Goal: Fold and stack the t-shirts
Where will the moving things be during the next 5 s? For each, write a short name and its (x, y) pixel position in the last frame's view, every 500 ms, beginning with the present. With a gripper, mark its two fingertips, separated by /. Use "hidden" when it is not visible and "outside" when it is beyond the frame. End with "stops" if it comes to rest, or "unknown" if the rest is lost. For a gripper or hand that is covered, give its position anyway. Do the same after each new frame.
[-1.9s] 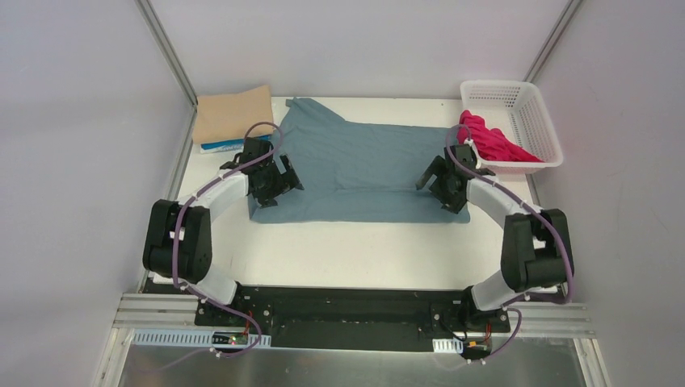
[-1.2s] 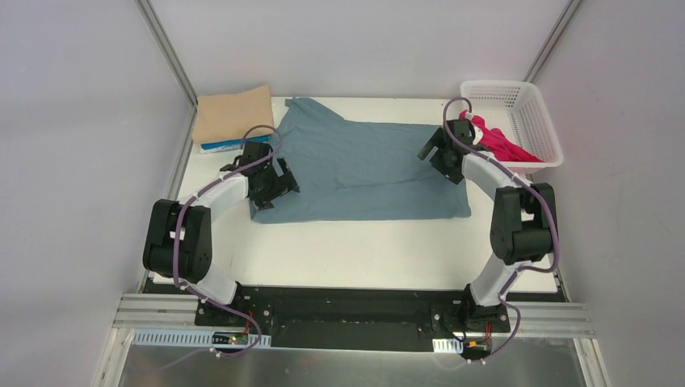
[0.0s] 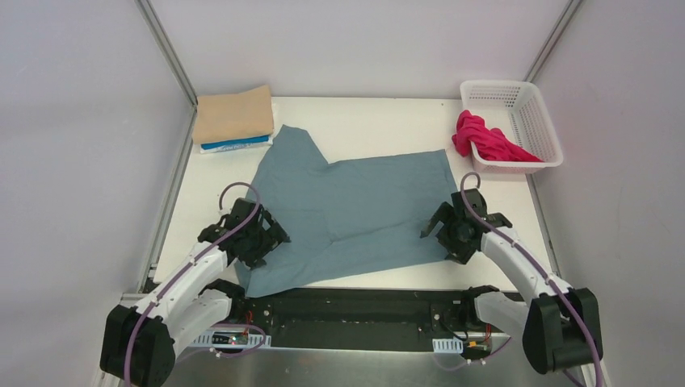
robot's left gripper: (264, 260)/(288, 240) (257, 242)/(284, 223) (269, 229)/(296, 213) (278, 212)/(305, 199) (281, 208)/(308, 197) (282, 135)/(311, 124) (284, 125)/(309, 121) (281, 137)/(298, 133) (291, 135)/(292, 135) stops
robot's right gripper: (422, 236)/(446, 256) (423, 233)/(448, 253) (417, 212)/(439, 231) (435, 233)/(456, 257) (438, 243)/(459, 268) (443, 185)/(464, 208) (443, 181)/(466, 201) (443, 183)/(467, 203) (441, 181)/(465, 200) (440, 150)/(460, 163) (447, 161)/(465, 170)

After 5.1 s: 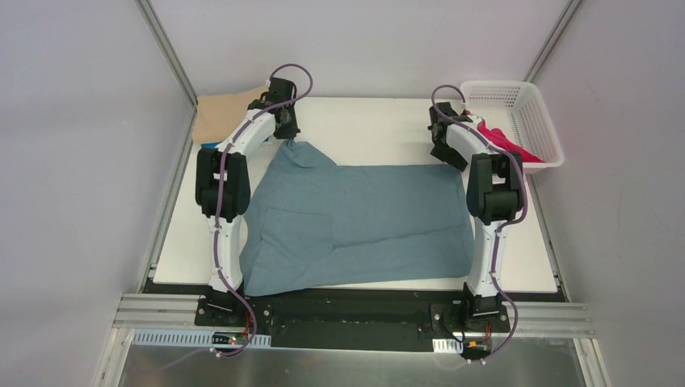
blue-grey t-shirt: (350, 222) (350, 222) (350, 222) (350, 223) (356, 229) (357, 236) (358, 242) stops
robot's left gripper: (292, 136)/(293, 136) (291, 132)/(292, 132) (288, 134)/(289, 134) (286, 137)/(287, 137) (284, 172)/(285, 172) (272, 206)/(273, 206) (274, 228)/(275, 228) (278, 254)/(279, 254) (277, 271)/(278, 270) (262, 274)/(292, 261) (264, 247)/(295, 235)
robot's right gripper: (447, 160)/(465, 170) (446, 162)/(462, 171) (453, 170)/(460, 174) (454, 169)/(455, 169) (457, 175)/(457, 175) (460, 185)/(460, 185) (462, 200)/(462, 200) (462, 205)/(462, 206) (463, 207)/(463, 207) (463, 214)/(468, 217) (452, 200)/(480, 217)

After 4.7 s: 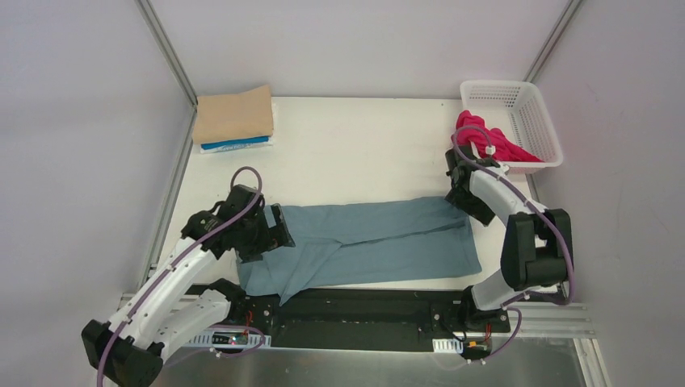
blue-grey t-shirt: (358, 246) (358, 246) (361, 228) (362, 217) stops
robot's left gripper: (263, 256)/(294, 243) (265, 237)/(293, 222) (266, 218)/(290, 202) (275, 193)/(299, 177) (266, 196)/(291, 180) (270, 209)/(295, 193) (271, 211)/(295, 195) (263, 216)/(289, 200) (274, 260)/(295, 250) (287, 253)/(288, 252) (275, 238)/(276, 238)
robot's right gripper: (462, 207)/(488, 223) (409, 205)/(436, 218) (408, 198)/(434, 211) (388, 182)/(415, 189) (306, 199)/(327, 195) (309, 218)/(329, 214) (325, 241)/(343, 232) (334, 244)/(354, 232) (355, 233)/(381, 226) (377, 227)/(404, 227) (382, 228)/(410, 229)

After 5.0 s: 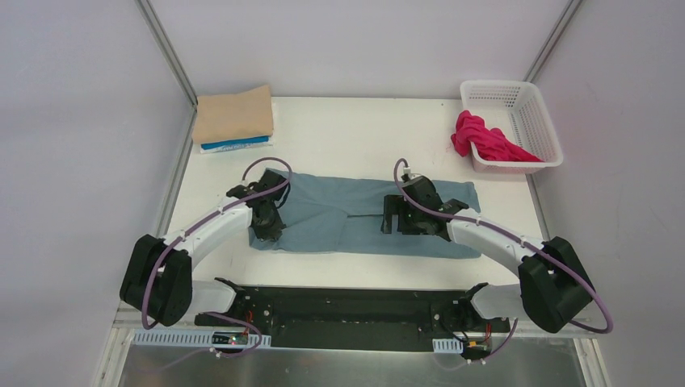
blue-grey t-shirt: (362, 215) (362, 216) (362, 217) (365, 210) (373, 205) (372, 195) stops
robot's left gripper: (273, 238)/(274, 237) (256, 241)/(276, 233) (272, 218)/(301, 204) (287, 206)/(314, 194) (336, 136)/(357, 121) (354, 120)/(366, 100) (346, 112)/(362, 94) (336, 128)/(360, 116) (315, 256)/(343, 254) (321, 269)/(341, 267) (332, 270)/(334, 269)
robot's right gripper: (383, 228)/(410, 229) (384, 229)/(412, 230) (404, 204)/(432, 214) (407, 199)/(433, 212) (369, 263)/(395, 268) (346, 250)/(371, 256) (357, 225)/(385, 231) (397, 227)/(424, 241) (406, 258)/(431, 272) (417, 269)/(431, 279) (413, 275)/(415, 276)

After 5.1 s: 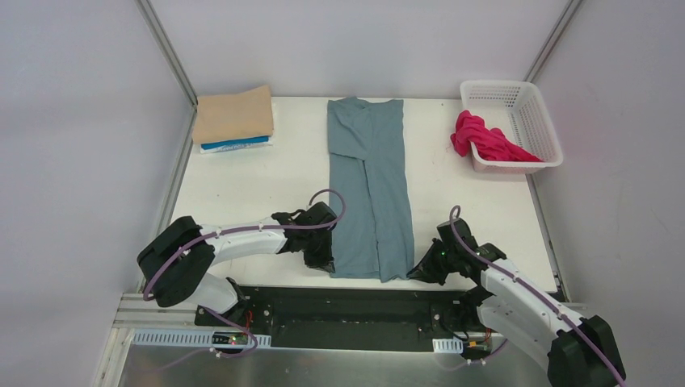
blue-grey t-shirt: (369, 191) (368, 190) (367, 172) (367, 161) stops
robot's left gripper: (333, 270)/(334, 269) (331, 260)/(332, 260) (330, 216)/(331, 216) (330, 176)/(331, 176) (330, 165)/(331, 164) (327, 166)/(331, 165) (316, 169)/(340, 159) (307, 204)/(332, 195) (317, 207)/(329, 202) (328, 205)/(329, 204) (328, 204)/(329, 204)
robot's right gripper: (409, 276)/(409, 276) (407, 267)/(407, 267) (403, 232)/(403, 232) (403, 179)/(404, 179) (400, 165)/(401, 165) (401, 166)/(401, 166) (393, 148)/(413, 166) (396, 185)/(416, 203) (395, 199)/(412, 215) (396, 202)/(409, 215) (400, 206)/(403, 210)

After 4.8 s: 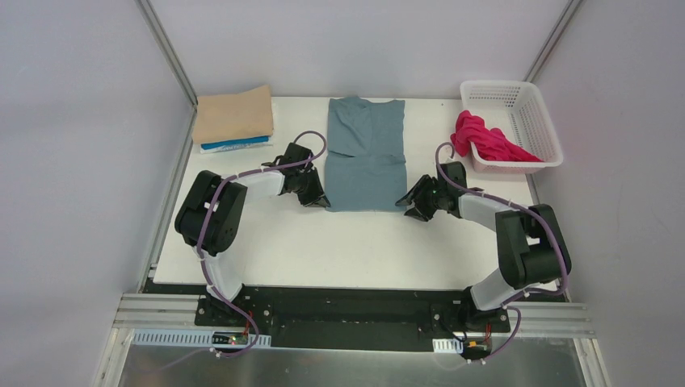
blue-grey t-shirt: (366, 156) (363, 161) (358, 195) (358, 212) (357, 210) (358, 207) (359, 202) (359, 198) stops
robot's left gripper: (328, 204)/(329, 204) (325, 210)/(326, 209) (310, 226)/(311, 226) (301, 228)/(301, 227) (305, 194)/(306, 194) (317, 168)/(318, 168) (321, 161)/(322, 161) (324, 158)/(325, 158) (308, 159)/(333, 150) (335, 158)/(357, 148) (338, 164)/(359, 153)
robot's right gripper: (397, 203)/(405, 212) (400, 214)/(400, 214) (396, 245)/(396, 246) (397, 254)/(397, 255) (404, 220)/(404, 220) (411, 200)/(411, 200) (411, 188)/(411, 188) (409, 179)/(409, 180) (408, 158)/(420, 181) (382, 159)/(396, 179) (385, 157)/(398, 178)

